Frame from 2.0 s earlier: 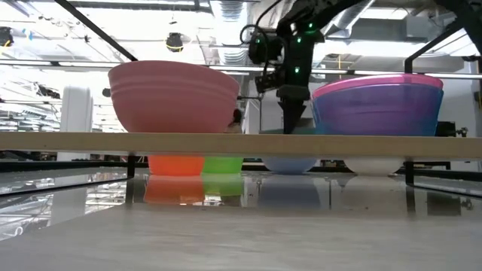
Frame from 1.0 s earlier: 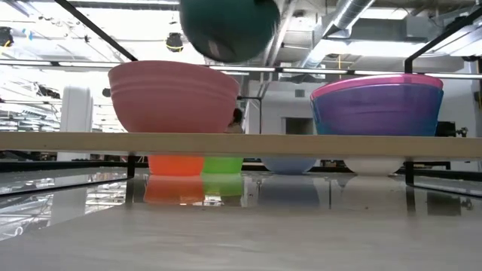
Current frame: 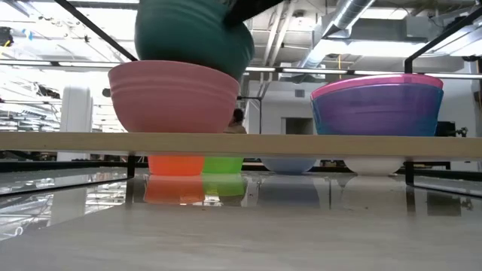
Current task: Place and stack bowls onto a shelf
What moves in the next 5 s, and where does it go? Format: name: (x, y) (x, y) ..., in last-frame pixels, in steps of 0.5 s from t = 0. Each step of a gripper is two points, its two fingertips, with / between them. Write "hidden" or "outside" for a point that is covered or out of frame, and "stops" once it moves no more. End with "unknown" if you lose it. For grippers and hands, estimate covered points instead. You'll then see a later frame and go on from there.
dark green bowl: (194, 41) (193, 41) (189, 55) (187, 67) (187, 69) (188, 71) (188, 75) (188, 78) stops
opaque pink bowl: (174, 99) (174, 99) (179, 97) (183, 97) (185, 98) stops
robot's right gripper: (225, 24)/(224, 25) (222, 21)/(221, 22) (216, 13)/(215, 14) (213, 44)/(211, 45) (216, 43)/(209, 47) outside (197, 53)/(196, 52) (197, 39)/(196, 37) outside (135, 31)/(136, 30) (138, 40)/(140, 39)

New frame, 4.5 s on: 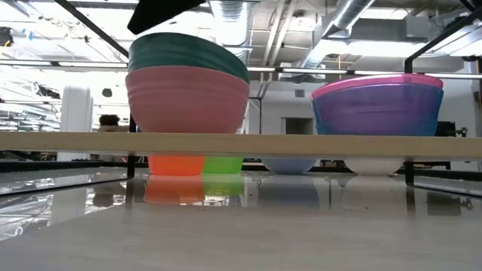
grey-blue bowl: (289, 157) (289, 157) (289, 157) (289, 157) (289, 157) (289, 157) (283, 145) (267, 79) (236, 8) (217, 34) (197, 62)
robot's left gripper: outside outside outside outside (138, 5)/outside stops
robot's right gripper: (135, 31)/(136, 30) (138, 40)/(140, 39) (171, 22)/(171, 21) (274, 66)/(275, 66) (255, 127)/(257, 126) (267, 148)/(270, 147) (275, 165)/(275, 164) (264, 86)/(264, 86) outside (219, 48)/(218, 48) (222, 44)/(214, 49)

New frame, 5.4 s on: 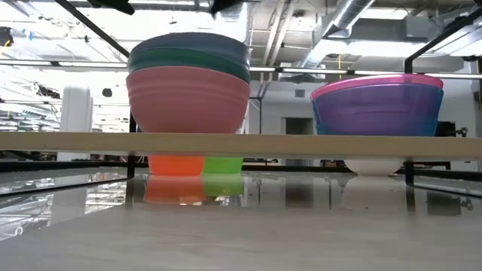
cream bowl: (374, 157) (374, 157) (374, 157) (374, 157) (374, 157) (372, 155) (370, 153) (347, 133) (291, 88) (236, 42) (204, 20)
robot's right gripper: (224, 4)/(213, 17) (233, 43)/(233, 43) (241, 65)/(240, 65) (323, 32)/(324, 32) (349, 77)/(351, 77) (357, 138)/(364, 136) (350, 160)/(356, 157) (350, 138)/(350, 138) (285, 30)/(285, 30) outside (221, 1)/(220, 1)

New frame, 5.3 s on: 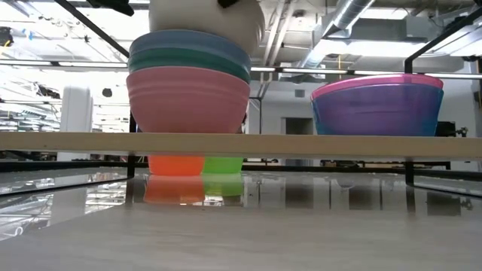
dark green bowl: (190, 87) (194, 86) (194, 86) (194, 86) (194, 86) (194, 86) (194, 86) (194, 86) (194, 86) (190, 83) (177, 71)
opaque pink bowl: (188, 101) (192, 100) (192, 100) (192, 100) (192, 100) (192, 100) (192, 100) (192, 100) (192, 100) (189, 98) (175, 89)
grey-blue bowl: (191, 72) (194, 70) (194, 70) (194, 70) (194, 70) (194, 70) (194, 70) (194, 70) (194, 70) (191, 67) (178, 53)
cream bowl: (206, 26) (196, 36) (195, 47) (195, 55) (195, 58) (195, 58) (195, 58) (195, 58) (195, 58) (192, 55) (178, 39)
translucent orange bowl: (175, 160) (175, 160) (175, 160) (175, 160) (175, 160) (175, 160) (175, 159) (171, 159) (158, 146) (153, 98) hidden
wooden shelf with black frame: (249, 143) (249, 143) (249, 143) (249, 143) (249, 143) (249, 143) (249, 143) (249, 143) (249, 143) (247, 142) (238, 139)
robot's left gripper: (136, 8)/outside (136, 8)/outside (136, 8)/outside (136, 9)/outside (142, 29)/(143, 24) (152, 72)/(156, 68) (163, 124)/(166, 121) (162, 162)/(163, 161) (156, 149)/(156, 149) (155, 90)/(155, 90) (162, 70)/(162, 70)
robot's right gripper: (221, 4)/(219, 6) outside/(209, 9) outside (199, 22)/(199, 22) outside (246, 6)/(247, 11) (258, 15)/(258, 19) (267, 20)/(268, 24) (270, 18)/(270, 22) outside outside

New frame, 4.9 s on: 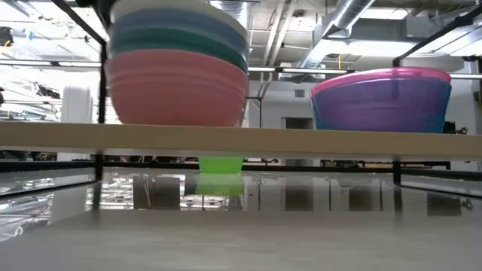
translucent orange bowl: hidden hidden (188, 10) (188, 10) (188, 10) (188, 10) (186, 10) hidden hidden (188, 7) (213, 4)
robot's left gripper: (157, 75)/(157, 75) (167, 55)/(167, 55) (192, 35)/(192, 35) (199, 20)/(199, 20) (202, 6)/(202, 6) (202, 3)/(202, 3) (201, 7)/(201, 7) outside (197, 4)/(196, 4) outside outside
robot's right gripper: outside outside outside outside outside outside outside outside (208, 19)/(207, 19) (212, 3)/(211, 3) (216, 7)/(216, 7)

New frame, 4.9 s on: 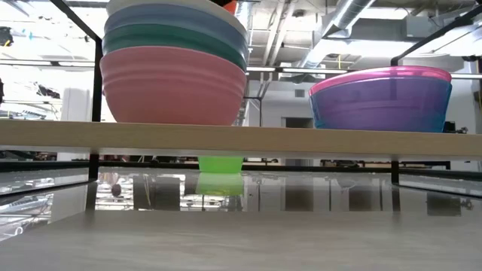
translucent orange bowl: (198, 3) (272, 8) (345, 13) (362, 27) (364, 43) (368, 66) (372, 89) stops
robot's left gripper: outside outside outside outside outside outside (190, 32)/(179, 24) (196, 97)/(195, 92) (208, 123)/(220, 123) (206, 151)/(217, 152) (209, 155)/(210, 155)
robot's right gripper: (215, 6)/(215, 6) outside outside (382, 32)/(381, 33) (382, 15)/(382, 15) (377, 16)/(368, 24) outside outside/(353, 3) (352, 7)/(348, 16) (356, 5)/(352, 15) outside/(359, 8)

